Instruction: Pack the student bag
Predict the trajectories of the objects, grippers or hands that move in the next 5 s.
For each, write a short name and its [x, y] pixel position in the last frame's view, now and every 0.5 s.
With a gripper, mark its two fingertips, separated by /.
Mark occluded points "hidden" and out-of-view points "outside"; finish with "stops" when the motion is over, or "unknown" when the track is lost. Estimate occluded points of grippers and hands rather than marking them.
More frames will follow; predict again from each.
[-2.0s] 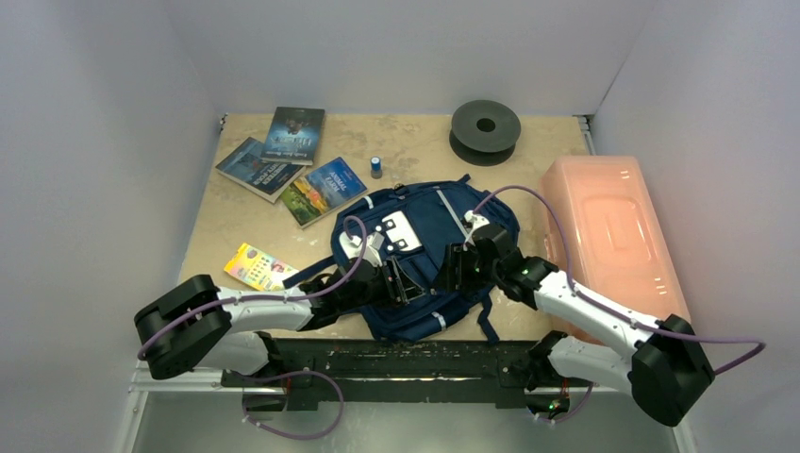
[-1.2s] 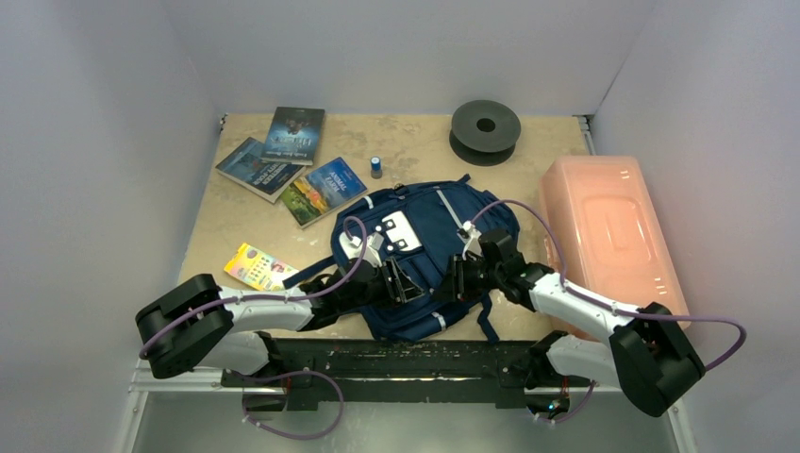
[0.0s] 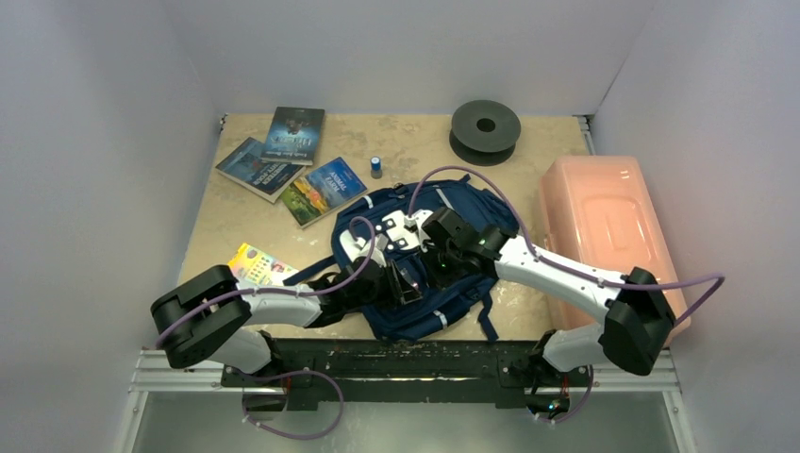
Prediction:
navy blue backpack: [424, 257] [424, 257] [422, 254] [417, 249] [411, 248] [405, 248] stops
robot's left gripper: [418, 296]/[421, 295] [431, 294]/[433, 294] [436, 297]/[437, 297] [439, 293]/[439, 293] [428, 293]/[434, 295] [385, 257]/[402, 262] [393, 270]/[412, 274] [408, 273]/[425, 283] [418, 280]/[424, 284] [415, 280]/[416, 280] [405, 266]/[407, 267]
robot's right gripper: [432, 282]/[432, 282] [434, 286]/[434, 285] [441, 280]/[441, 280] [431, 267]/[431, 267] [420, 259]/[420, 259] [409, 268]/[416, 259] [432, 246]/[445, 245] [433, 278]/[440, 279] [435, 287]/[440, 288] stops

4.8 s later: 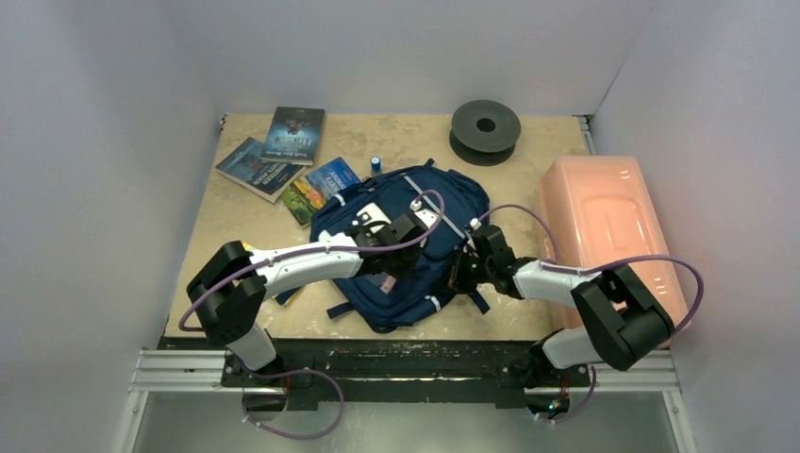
navy blue backpack: [400, 245] [401, 247] [401, 248] [399, 250] [401, 251] [412, 254] [421, 257] stops
small pink eraser: [389, 284] [390, 285] [391, 285] [388, 287] [391, 289] [411, 294] [426, 298] [426, 298] [428, 293] stops
robot's left gripper: [405, 268]/[406, 269] [416, 271]/[417, 272] [418, 274]/[419, 275] [418, 276]/[420, 277] [393, 258]/[394, 258] [381, 248]/[401, 255] [339, 256]/[361, 249] [345, 267]/[358, 259] [345, 267]/[358, 259] [347, 263]/[364, 253] [351, 206]/[378, 199]
robot's right gripper: [435, 288]/[435, 288] [438, 277]/[444, 280] [428, 269]/[438, 275] [427, 269]/[429, 270] [432, 276]/[432, 276] [455, 274]/[459, 276] [389, 251]/[409, 240] [394, 253]/[408, 240] [409, 227]/[409, 226] [419, 217]/[434, 211] [414, 219]/[434, 213]

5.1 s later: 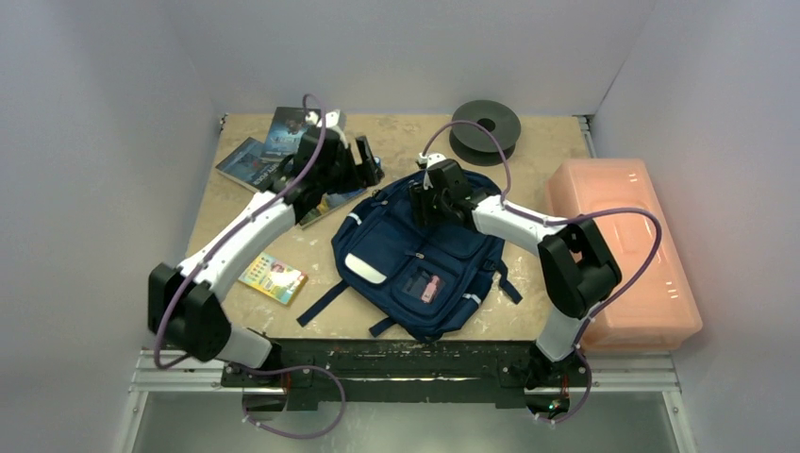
robot's left gripper: [354, 181]/[382, 174] [363, 222]/[384, 216] [367, 243]/[383, 236] [374, 232]/[386, 227] [369, 247]/[385, 240] [371, 246]/[387, 239] [371, 244]/[385, 238] [384, 229]/[398, 224] [383, 232]/[399, 227] [392, 235]/[394, 235] [390, 237]/[392, 237]
robot's right gripper: [413, 219]/[433, 213] [401, 196]/[422, 189] [386, 247]/[390, 244] [396, 259]/[396, 259] [401, 222]/[410, 218] [390, 230]/[404, 224] [392, 240]/[396, 238] [399, 237]/[399, 237] [393, 236]/[393, 236] [394, 239]/[399, 235] [408, 209]/[422, 207]

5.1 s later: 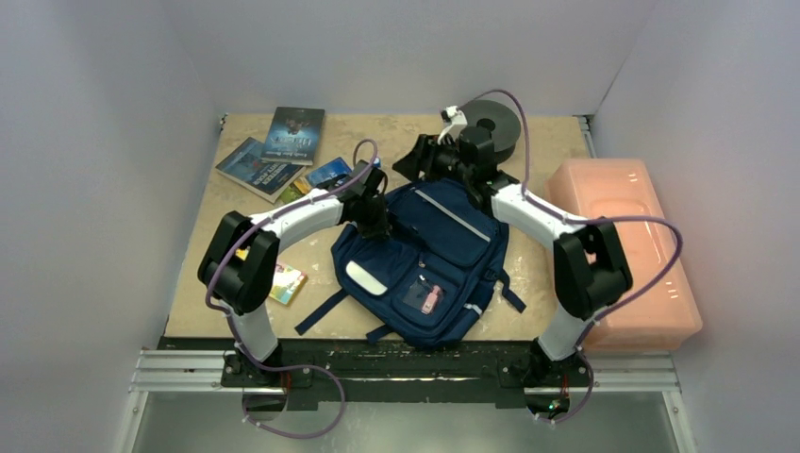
small blue bottle with grey cap: [375, 166] [375, 166] hidden hidden [411, 200] [408, 235] [409, 232] stops
robot's right gripper: [394, 167]/[410, 165] [377, 178]/[394, 171] [358, 168]/[377, 159] [377, 166]/[385, 163] [398, 209]/[405, 205] [400, 230]/[407, 226] [401, 221]/[409, 219] [402, 227]/[410, 225] [404, 237]/[419, 236] [418, 219]/[435, 216] [405, 231]/[411, 230]

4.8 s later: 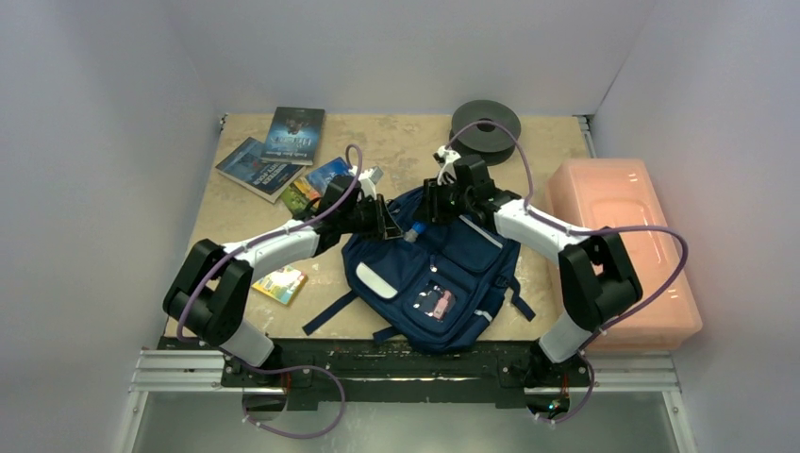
navy blue backpack: [431, 263] [431, 263] [431, 263] [431, 263] [432, 263] [430, 265] [429, 266] [429, 267] [428, 267] [428, 267] [405, 255]
small pink eraser: [442, 304] [442, 304] [442, 304] [442, 304] [442, 304] [442, 306] [441, 309] [441, 310] [440, 309] [440, 308] [379, 284]
robot's left gripper: [402, 234]/[403, 234] [401, 234]/[407, 233] [401, 236]/[409, 234] [401, 240]/[411, 236] [384, 268]/[389, 265] [387, 265]/[392, 263] [372, 251]/[385, 247] [381, 279]/[392, 273] [362, 248]/[384, 243] [395, 275]/[418, 267] [366, 233]/[391, 226]
robot's right gripper: [413, 217]/[422, 215] [408, 220]/[418, 220] [429, 220]/[447, 216] [420, 228]/[429, 225] [407, 242]/[407, 242] [394, 254]/[400, 251] [396, 243]/[404, 241] [397, 244]/[406, 243] [464, 212]/[488, 217] [468, 232]/[490, 236] [426, 261]/[445, 262]

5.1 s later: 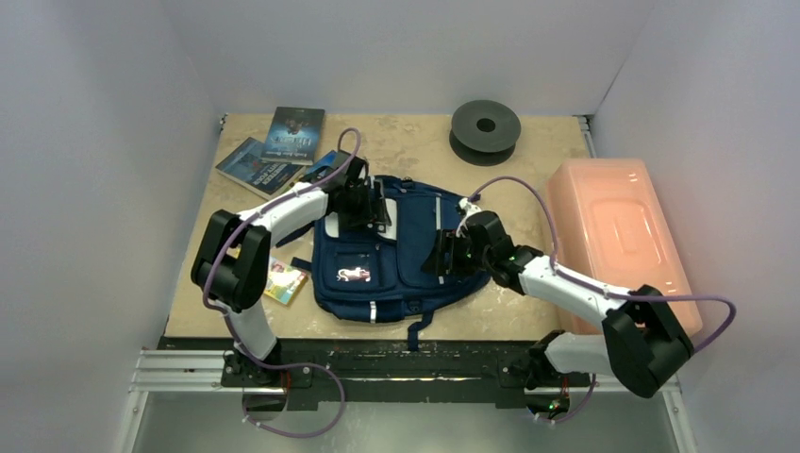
navy blue backpack: [396, 250] [396, 250] [400, 249] [406, 246] [410, 243] stops
small pink eraser: [355, 274] [355, 274] [357, 270] [360, 260] [360, 233] [360, 210] stops
robot's left gripper: [365, 229]/[390, 224] [388, 240]/[412, 240] [401, 256]/[426, 258] [406, 250]/[432, 248] [396, 223]/[421, 225] [444, 252]/[467, 271] [446, 259]/[456, 268] stops
robot's right gripper: [422, 267]/[441, 268] [451, 271]/[467, 274] [451, 264]/[455, 265] [462, 276]/[462, 276] [420, 284]/[432, 280] [485, 240]/[500, 248] [481, 220]/[486, 222] [470, 207]/[478, 208] [467, 220]/[472, 220] [469, 217]/[479, 218] [472, 222]/[479, 222]

